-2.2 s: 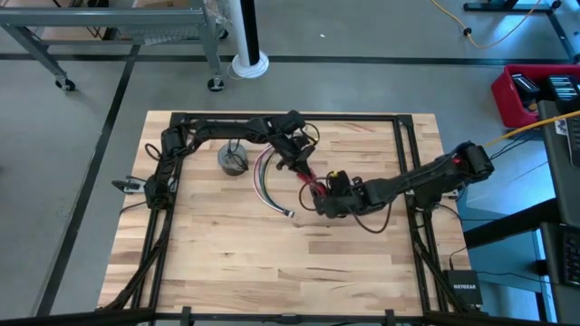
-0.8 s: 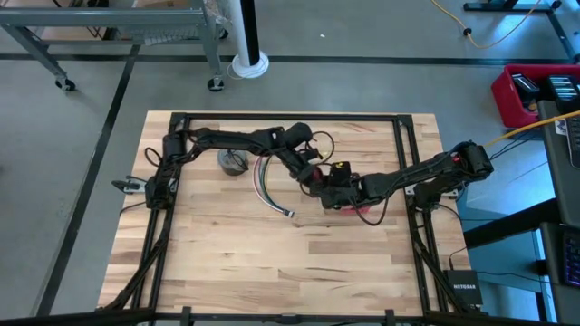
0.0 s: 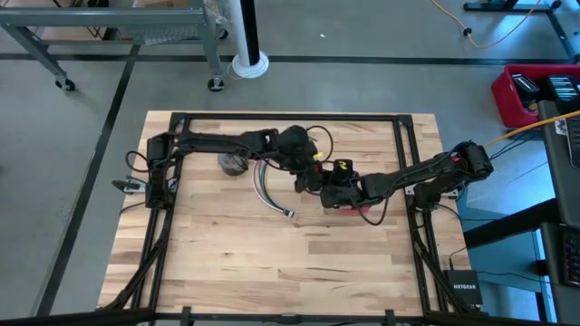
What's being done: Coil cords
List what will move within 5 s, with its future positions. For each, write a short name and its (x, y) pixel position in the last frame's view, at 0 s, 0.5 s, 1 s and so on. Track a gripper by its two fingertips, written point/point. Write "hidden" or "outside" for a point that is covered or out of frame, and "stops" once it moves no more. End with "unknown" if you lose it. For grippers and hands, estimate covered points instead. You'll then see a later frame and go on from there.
black spool of red wire: (314, 170) (314, 169) (314, 169) (314, 168) (314, 168) (313, 167) (313, 164) (314, 158) (316, 153) (321, 149) (324, 158)
robot's right gripper: (320, 169)/(320, 169) (316, 171)/(316, 171) (316, 171)/(316, 171) (318, 169)/(318, 169) (317, 169)/(318, 169) (318, 166)/(318, 166) (318, 164)/(318, 164) (321, 159)/(321, 159) (325, 153)/(325, 153) (330, 148)/(330, 148) (334, 155)/(334, 155)

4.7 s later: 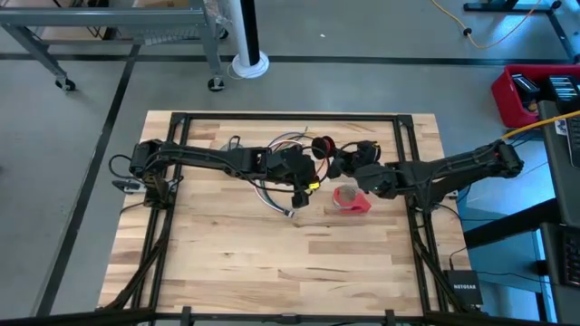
black spool of red wire: (323, 147) (325, 165) (333, 172) (331, 181) (329, 189) (326, 196) (324, 203) (324, 205) (325, 212) (326, 217) (326, 219)
robot's left gripper: (319, 182)/(319, 182) (313, 185)/(313, 185) (311, 188)/(311, 188) (310, 185)/(310, 185) (309, 184)/(309, 184) (306, 190)/(306, 190) (305, 191)/(306, 193) (306, 191)/(306, 191) (306, 193)/(306, 193) (306, 202)/(306, 204) (292, 208)/(292, 212)
robot's right gripper: (332, 146)/(332, 146) (335, 163)/(335, 163) (343, 172)/(343, 172) (343, 178)/(343, 178) (335, 195)/(335, 195) (332, 206)/(332, 206) (331, 208)/(331, 208) (331, 208)/(331, 208) (332, 218)/(332, 218) stops

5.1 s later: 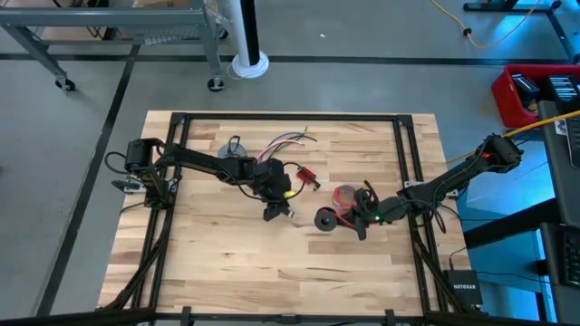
black spool of red wire: (326, 219) (327, 224) (329, 228) (332, 237) (335, 243) (334, 242) (333, 240) (333, 239) (332, 234) (325, 230) (319, 226)
robot's left gripper: (289, 208)/(289, 212) (301, 204)/(300, 209) (311, 209)/(310, 213) (313, 225)/(311, 229) (322, 232)/(319, 235) (326, 235)/(323, 238) (326, 234)/(324, 237) (326, 234)/(326, 234) (326, 227)/(326, 228) (314, 221)/(314, 221) (302, 223)/(302, 223)
robot's right gripper: (332, 222)/(333, 222) (334, 225)/(334, 225) (335, 229)/(335, 229) (338, 237)/(338, 237) (342, 244)/(342, 244) (342, 245)/(342, 245) (339, 239)/(339, 239) (338, 237)/(338, 237) (338, 237)/(338, 235) (346, 232)/(346, 231) (347, 218)/(348, 216)

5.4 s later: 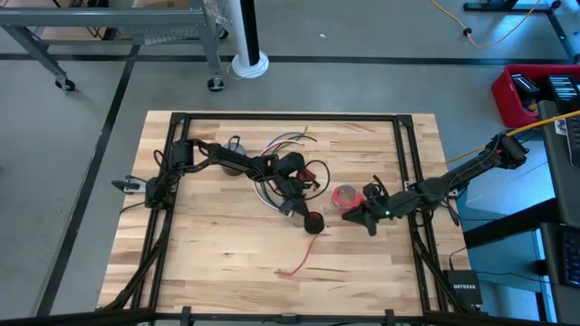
black spool of red wire: (314, 223) (326, 204) (319, 187) (312, 171) (310, 168) (314, 179) (314, 181) (314, 181) (314, 180) (313, 173) (313, 173)
robot's left gripper: (308, 218)/(308, 218) (320, 201)/(320, 201) (309, 176)/(309, 176) (295, 157)/(295, 157) (300, 165)/(300, 165) (307, 177)/(307, 177) (306, 178)/(306, 178) (306, 178)/(306, 178) (305, 178)/(305, 178) (304, 170)/(304, 170) (304, 170)/(304, 170)
robot's right gripper: (342, 218)/(342, 216) (341, 217)/(342, 217) (341, 215)/(342, 214) (338, 196)/(339, 196) (331, 185)/(332, 184) (322, 189)/(324, 188) (323, 186)/(325, 186) (325, 182)/(327, 181) (327, 187)/(329, 185) (324, 208)/(325, 206) (322, 210)/(323, 208)

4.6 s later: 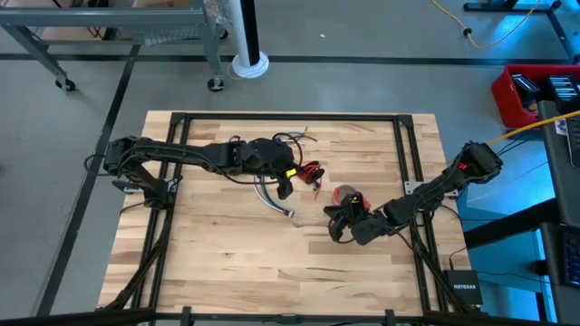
robot's right gripper: (323, 209)/(325, 207) (321, 210)/(323, 208) (322, 195)/(324, 194) (324, 179)/(326, 179) (320, 185)/(322, 184) (321, 190)/(323, 189) (322, 186)/(324, 185) (322, 187)/(324, 186) (325, 185)/(327, 184) (322, 184)/(323, 183) (323, 180)/(325, 179)

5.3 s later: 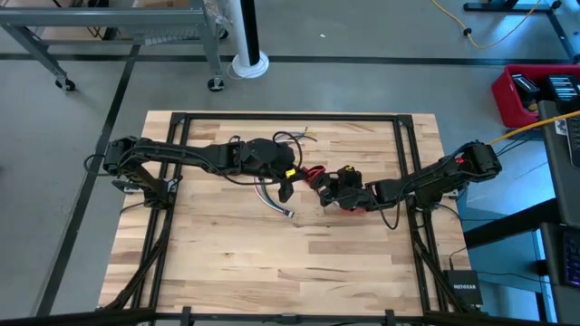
black spool of red wire: (316, 177) (317, 179) (316, 178) (308, 173) (307, 169) (304, 171) (294, 166) (285, 161) stops
robot's left gripper: (308, 175)/(308, 175) (308, 177)/(308, 177) (308, 176)/(308, 176) (300, 171)/(300, 171) (301, 167)/(301, 167) (300, 170)/(300, 170) (290, 166)/(290, 166) (278, 160)/(278, 160) stops
robot's right gripper: (323, 179)/(325, 178) (320, 180)/(320, 180) (318, 185)/(318, 185) (310, 193)/(310, 193) (303, 192)/(303, 192) (299, 191)/(300, 191) (300, 196)/(300, 195) (298, 194)/(299, 194) (299, 190)/(300, 189) (304, 194)/(304, 193) (302, 212)/(302, 211)

